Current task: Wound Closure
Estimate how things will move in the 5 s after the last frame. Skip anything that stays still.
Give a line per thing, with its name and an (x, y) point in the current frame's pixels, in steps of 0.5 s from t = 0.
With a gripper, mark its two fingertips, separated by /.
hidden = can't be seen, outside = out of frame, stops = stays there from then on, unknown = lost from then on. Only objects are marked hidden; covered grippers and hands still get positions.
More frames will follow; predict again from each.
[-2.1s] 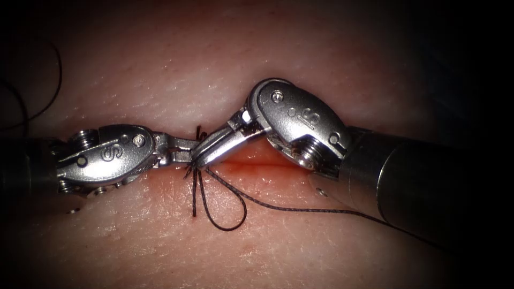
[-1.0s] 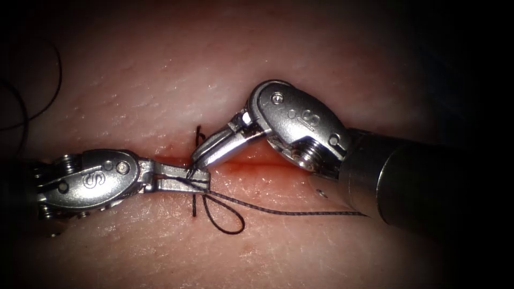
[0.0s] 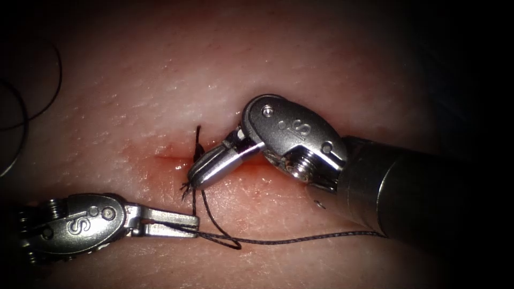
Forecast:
black suture thread: (234, 229) (228, 239) (220, 237) (217, 228) (216, 223) (218, 218) (224, 199) (231, 168) (229, 156) (227, 158) (224, 169)
left gripper: (199, 222)/(198, 234) (193, 249)/(192, 263) (196, 270)/(193, 284) (195, 265)/(192, 279) (200, 244)/(198, 258) (214, 220)/(210, 235) (222, 185)/(217, 200) (224, 141)/(218, 155) (204, 125)/(199, 137) (182, 129)/(176, 141) (178, 145)/(172, 156)
right gripper: (189, 177)/(194, 186) (191, 144)/(195, 153) (182, 88)/(187, 105) (188, 28)/(196, 69) (238, 34)/(247, 82) (240, 121)/(247, 147) (203, 174)/(207, 183) (158, 182)/(162, 192) (147, 186)/(152, 195) (164, 158)/(168, 169) (174, 123)/(176, 135)

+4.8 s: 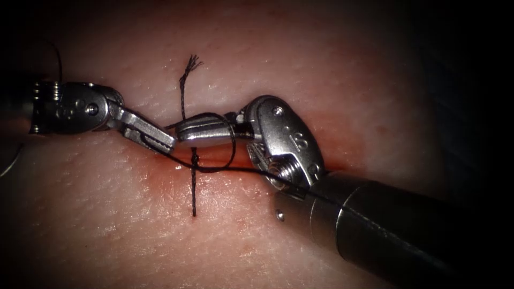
black suture thread: (227, 166) (218, 173) (218, 177) (209, 174) (199, 171) (186, 165) (184, 162) (184, 162) (184, 161) (186, 161) (189, 163)
left gripper: (175, 140)/(169, 152) (182, 151)/(177, 162) (194, 173)/(189, 185) (199, 171)/(195, 193) (204, 170)/(201, 202) (193, 198)/(191, 220) (199, 224)/(197, 237) (186, 197)/(187, 259) (151, 175)/(157, 261) (138, 182)/(147, 251) (159, 200)/(164, 246)
right gripper: (175, 128)/(177, 140) (173, 116)/(175, 127) (169, 129)/(173, 140) (175, 121)/(174, 148) (182, 113)/(176, 155) (185, 109)/(178, 156) (185, 111)/(175, 158) (189, 110)/(176, 158) (196, 107)/(181, 154) (201, 103)/(184, 146) (204, 95)/(180, 134)

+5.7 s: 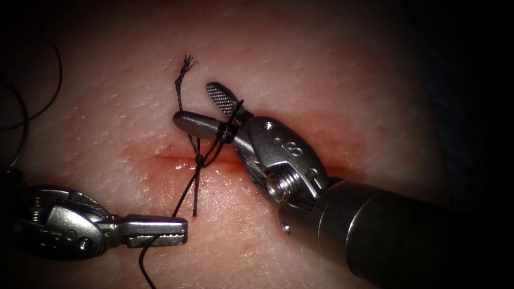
black suture thread: (193, 165) (186, 165) (185, 164) (184, 164) (187, 162) (188, 165) (206, 169) (223, 157) (239, 128) (253, 117) (251, 120)
left gripper: (187, 226)/(187, 238) (190, 211)/(190, 226) (186, 210)/(186, 224) (183, 211)/(182, 226) (181, 206)/(180, 220) (161, 162)/(161, 174) (155, 79)/(155, 92) (168, 60)/(168, 71) (194, 6)/(194, 17) outside outside
right gripper: (210, 84)/(174, 117) (181, 61)/(145, 88) (170, 62)/(133, 89) (167, 62)/(130, 88) (154, 75)/(149, 81) (175, 79)/(170, 85) (181, 89)/(177, 96) (184, 101)/(179, 108) (185, 140)/(181, 149) (189, 169)/(185, 178) (186, 174)/(182, 183)

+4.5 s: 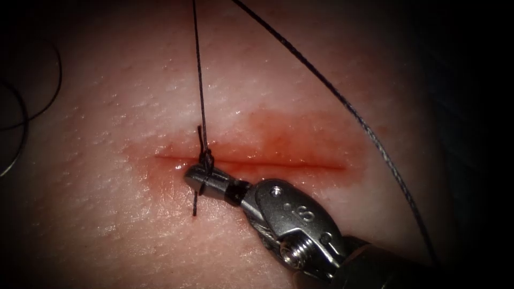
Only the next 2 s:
black suture thread: (253, 117) (251, 120) (243, 124) (239, 128) (236, 132)
right gripper: (189, 169)/(185, 178) (186, 174)/(182, 183) (173, 183)/(169, 191) (168, 193)/(164, 201) (163, 203)/(159, 211)

